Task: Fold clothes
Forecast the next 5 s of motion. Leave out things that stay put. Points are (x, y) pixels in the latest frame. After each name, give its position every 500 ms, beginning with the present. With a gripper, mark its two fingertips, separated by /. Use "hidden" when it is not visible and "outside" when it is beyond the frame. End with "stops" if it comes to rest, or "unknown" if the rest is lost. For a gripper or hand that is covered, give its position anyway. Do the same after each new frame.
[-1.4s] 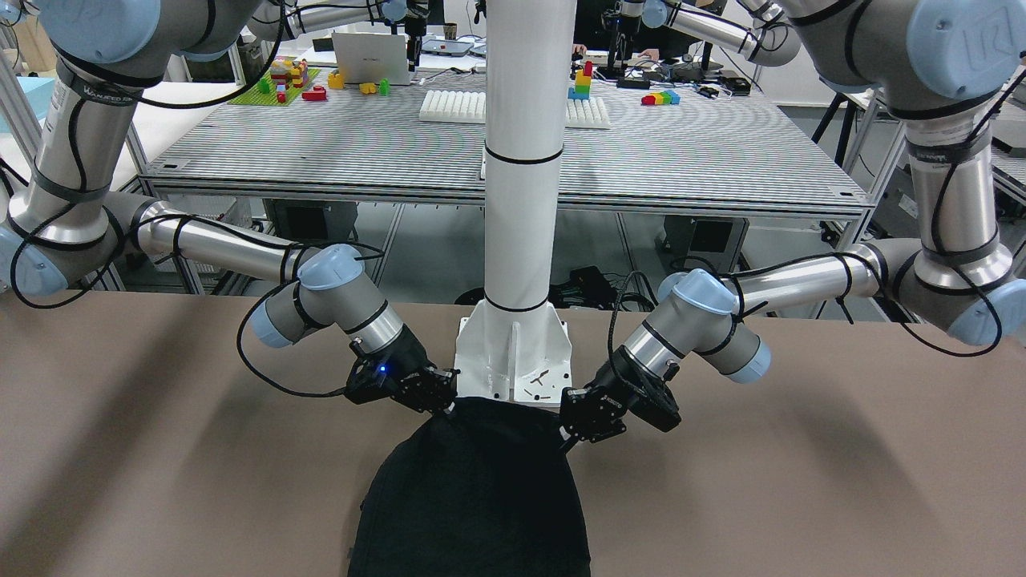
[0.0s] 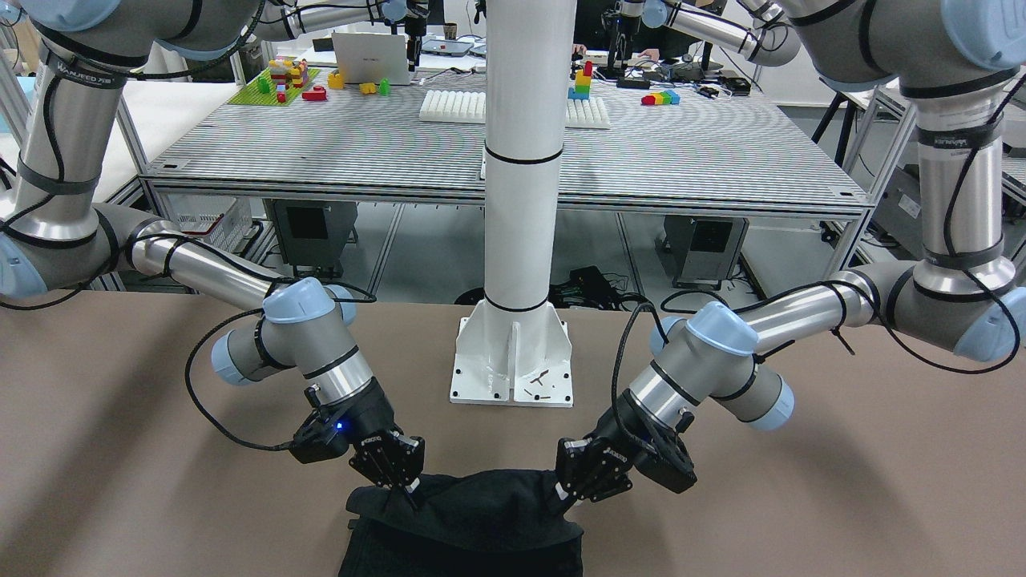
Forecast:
black garment: (465, 530) (464, 543) (462, 555) stops
left gripper: (409, 506)/(420, 502) (401, 536)/(414, 533) (393, 565)/(408, 564) (403, 575)/(420, 575) (425, 575)/(443, 575) (447, 575)/(466, 575) outside outside outside outside outside

